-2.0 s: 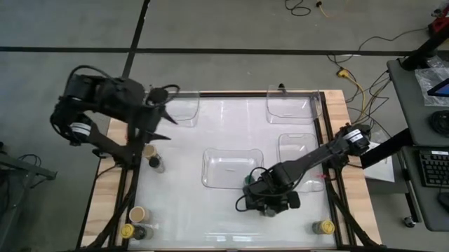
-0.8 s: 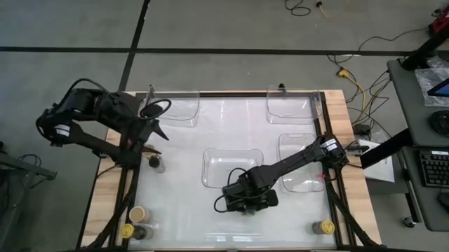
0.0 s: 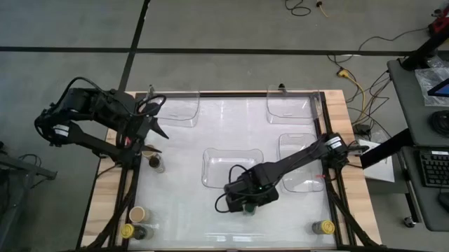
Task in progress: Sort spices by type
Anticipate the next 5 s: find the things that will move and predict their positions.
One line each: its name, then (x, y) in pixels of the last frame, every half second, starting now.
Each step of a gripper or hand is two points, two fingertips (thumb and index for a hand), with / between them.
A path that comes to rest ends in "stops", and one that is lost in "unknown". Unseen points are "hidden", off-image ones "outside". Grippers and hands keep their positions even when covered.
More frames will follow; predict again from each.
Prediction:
robot's left gripper: (168, 140)/(162, 152) (169, 139)/(164, 151) (167, 138)/(161, 150) (166, 138)/(160, 150) (164, 137)/(158, 150) (157, 129)/(152, 142) stops
robot's right gripper: (241, 211)/(257, 206) (242, 211)/(249, 196) (247, 217)/(248, 199) (248, 218)/(249, 201) (248, 216)/(249, 204) (235, 210)/(236, 200) (231, 179)/(232, 169) (235, 182)/(236, 173) (236, 183)/(236, 174) (236, 184)/(237, 175) (237, 187)/(237, 177)

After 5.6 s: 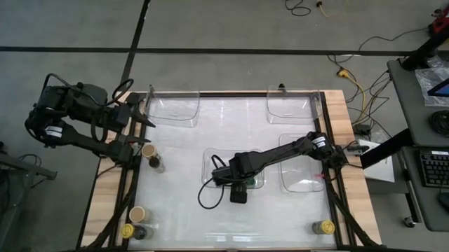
robot's left gripper: (156, 128)/(152, 141) (156, 128)/(152, 141) (156, 128)/(152, 141) (156, 128)/(152, 141) (155, 128)/(151, 141) (157, 136)/(153, 148) (160, 149)/(156, 160) (159, 148)/(158, 157) (155, 156)/(162, 161) (151, 157)/(162, 162) (153, 156)/(161, 166)
robot's right gripper: (237, 188)/(238, 177) (240, 187)/(240, 177) (240, 187)/(240, 177) (241, 187)/(240, 176) (235, 190)/(234, 174) (209, 186)/(212, 169) (202, 172)/(207, 154) (208, 145)/(211, 126) (228, 134)/(229, 115) (239, 133)/(241, 114) (238, 133)/(242, 115)

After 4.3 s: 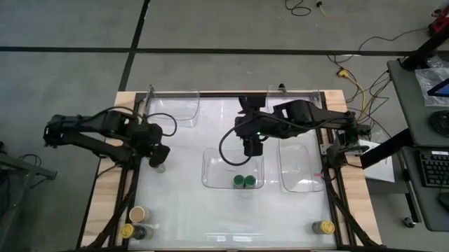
black-lidded spice jar: (156, 165) (156, 165) hidden hidden hidden hidden hidden hidden hidden (178, 154) (174, 129)
human hand: outside outside outside outside outside outside outside (8, 189)/(7, 197) (12, 156)/(10, 164) (16, 122)/(13, 130) outside
robot's left gripper: (152, 157)/(162, 161) (151, 155)/(162, 162) (159, 154)/(160, 168) (159, 153)/(151, 167) (157, 156)/(148, 168) (156, 155)/(147, 167) (158, 157)/(150, 168) (160, 159)/(155, 167) (166, 159)/(162, 167) (173, 145)/(172, 155) (165, 118)/(169, 127)
robot's right gripper: (238, 132)/(239, 114) (239, 133)/(242, 114) (237, 136)/(242, 119) (237, 146)/(243, 129) (237, 146)/(243, 129) (236, 146)/(243, 129) (236, 146)/(243, 129) (236, 145)/(242, 129) (236, 145)/(242, 128) (234, 142)/(239, 127) (233, 142)/(238, 126)

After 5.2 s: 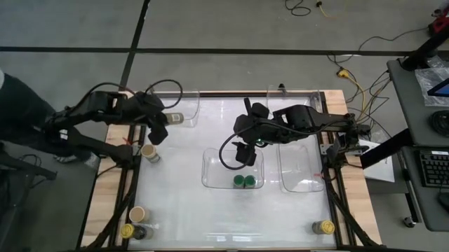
black-lidded spice jar: (173, 118) (166, 111) (162, 105) (167, 107) (176, 106) (183, 108) (188, 113) stops
robot's left gripper: (163, 115)/(168, 123) (156, 107)/(164, 111) (155, 102)/(163, 104) (162, 107)/(171, 106) (172, 105)/(179, 100) (181, 110)/(186, 104) (185, 115)/(189, 109) (186, 115)/(191, 108) (187, 114)/(192, 105) (186, 114)/(192, 105) (185, 100)/(192, 91)
robot's right gripper: (233, 142)/(238, 127) (233, 143)/(238, 127) (231, 143)/(235, 125) (249, 135)/(248, 118) (284, 124)/(282, 106) (302, 122)/(301, 104) (310, 113)/(313, 97) (313, 107)/(319, 89) (316, 107)/(322, 88) (319, 107)/(325, 88) (312, 107)/(318, 87)

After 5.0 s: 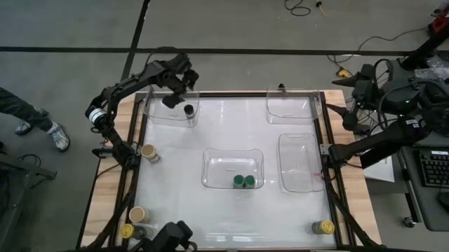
robot's left gripper: (185, 100)/(192, 91) (181, 92)/(185, 90) (186, 101)/(186, 101) (187, 102)/(187, 102) (187, 106)/(187, 106) (185, 107)/(185, 107) (184, 98)/(184, 98) (184, 74)/(184, 74) (180, 97)/(180, 97) (176, 115)/(176, 115) (175, 134)/(175, 134)
robot's right gripper: (312, 107)/(318, 87) (295, 112)/(302, 93) (285, 113)/(292, 96) (286, 113)/(293, 96) (286, 112)/(293, 96) (286, 112)/(293, 96) (285, 112)/(292, 95) (275, 108)/(282, 88) (275, 108)/(280, 88) (268, 120)/(273, 101) (247, 135)/(253, 118)

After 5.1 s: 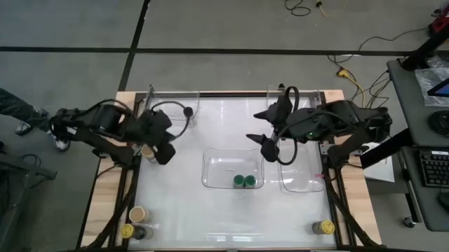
tan-lidded spice jar: (151, 153) hidden hidden hidden hidden (151, 153) (151, 153) (151, 153) (154, 150) (171, 136) (200, 122)
human hand: outside outside outside outside outside outside outside outside outside (18, 114)/(14, 121) (33, 116)/(28, 124)
robot's left gripper: (175, 138)/(175, 138) (167, 155)/(169, 158) (157, 159)/(166, 168) (154, 149)/(165, 162) (151, 143)/(161, 155) (146, 141)/(155, 153) (140, 145)/(150, 157) (145, 148)/(154, 159) (147, 151)/(154, 160) (163, 136)/(171, 144) (192, 118)/(199, 127)
robot's right gripper: (246, 135)/(253, 117) (242, 142)/(249, 122) (246, 143)/(251, 123) (247, 146)/(253, 125) (253, 156)/(258, 135) (253, 156)/(258, 135) (253, 156)/(258, 136) (254, 159)/(259, 138) (255, 162)/(259, 141) (255, 164)/(260, 143) (259, 163)/(263, 142)

